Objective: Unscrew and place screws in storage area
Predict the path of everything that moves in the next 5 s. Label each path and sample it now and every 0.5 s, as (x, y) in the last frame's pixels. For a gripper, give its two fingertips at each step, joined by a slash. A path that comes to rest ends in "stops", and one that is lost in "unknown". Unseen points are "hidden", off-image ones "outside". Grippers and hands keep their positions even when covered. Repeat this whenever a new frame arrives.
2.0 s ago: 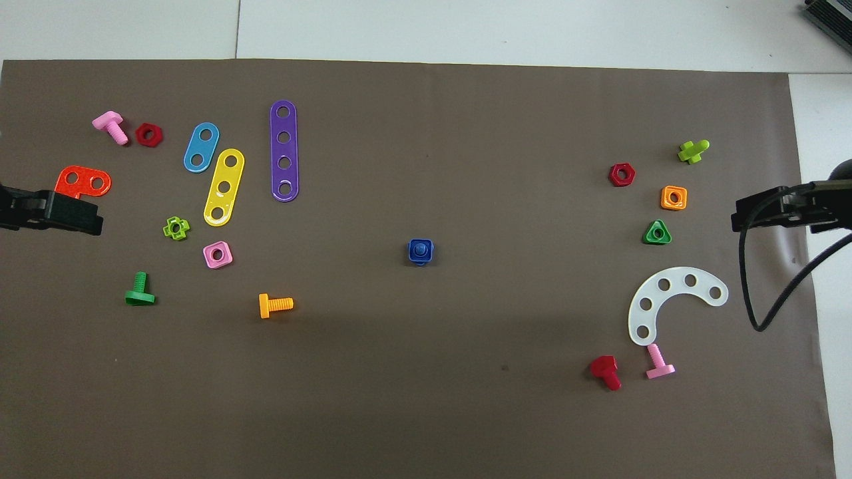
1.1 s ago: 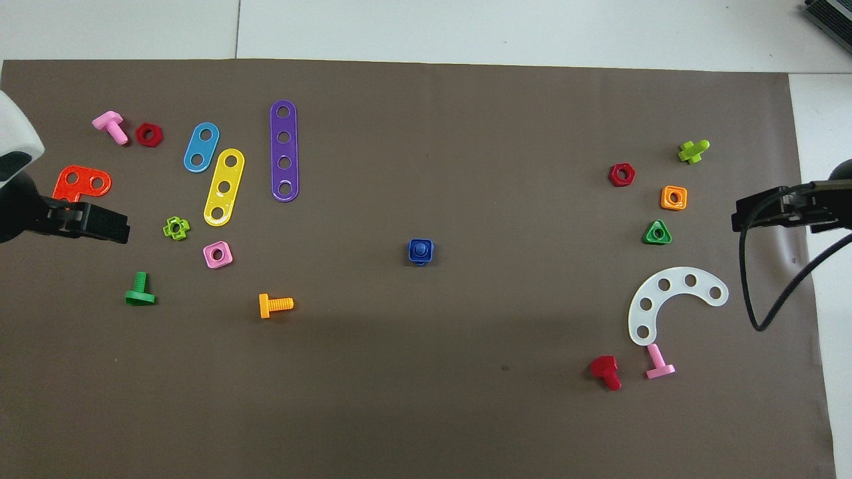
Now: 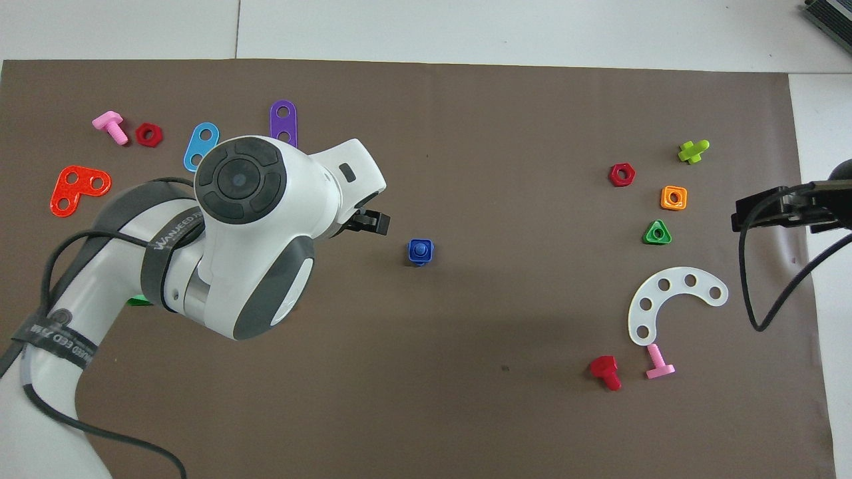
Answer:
blue square nut: (421, 250) (421, 250) (421, 250) (421, 250) hidden hidden hidden hidden (332, 229) (276, 228) (269, 233)
robot's left gripper: (370, 220)/(316, 208) (387, 222)/(337, 213) (425, 240)/(378, 235) (438, 241)/(394, 237) (439, 250)/(399, 246) (430, 248)/(408, 246) (432, 241)/(408, 239) (418, 237)/(393, 236) (335, 225)/(311, 226) (282, 221)/(259, 222) (278, 227)/(254, 228)
robot's right gripper: (813, 222)/(739, 222) (813, 222)/(739, 222) (813, 222)/(739, 222) (813, 222)/(739, 222) (813, 222)/(739, 222) (813, 222)/(739, 222) (818, 223)/(744, 221) (815, 215)/(741, 213) (812, 206)/(738, 205) (812, 209)/(738, 203) (753, 206)/(683, 204)

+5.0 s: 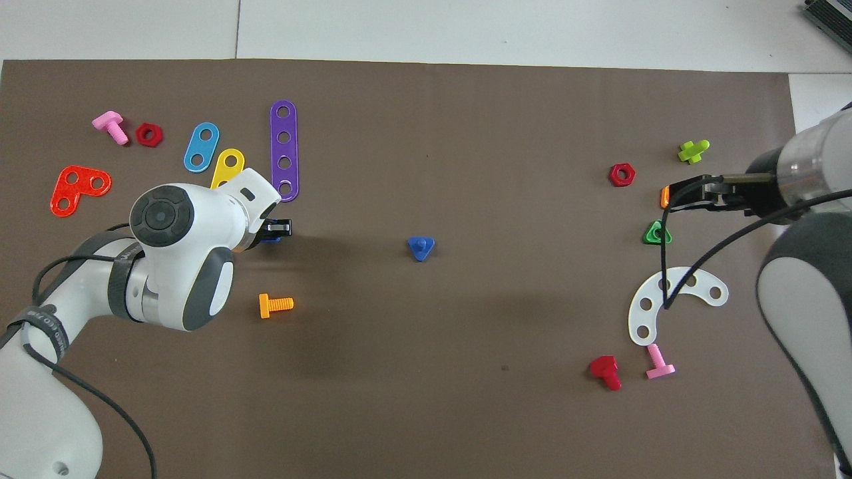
blue triangular-head screw: (421, 249) (421, 249) (421, 249) hidden hidden hidden hidden (552, 198) (604, 218) (610, 232) (610, 232)
robot's left gripper: (278, 228)/(254, 228) (276, 220)/(226, 221) (189, 226)/(128, 224) (78, 217)/outside (59, 205)/outside (66, 206)/outside (68, 213)/outside stops
robot's right gripper: (747, 206)/(677, 203) (580, 216)/(521, 214) (467, 239)/(416, 235) (442, 238)/(398, 237) (431, 246)/(414, 246) (427, 246)/(417, 246) (451, 214)/(440, 213) (572, 185)/(561, 184) (618, 214)/(608, 214) (620, 228)/(608, 228) (687, 189)/(634, 188)

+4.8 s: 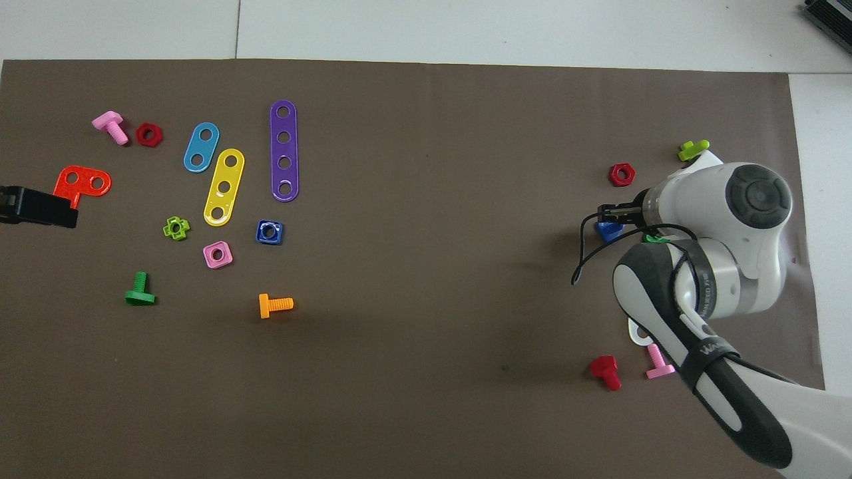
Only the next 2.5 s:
robot's right gripper: (638, 213)/(607, 213) (748, 190)/(683, 185) (832, 211)/(756, 207) (847, 218)/(769, 214) (823, 231)/(747, 228) (822, 231)/(747, 228)

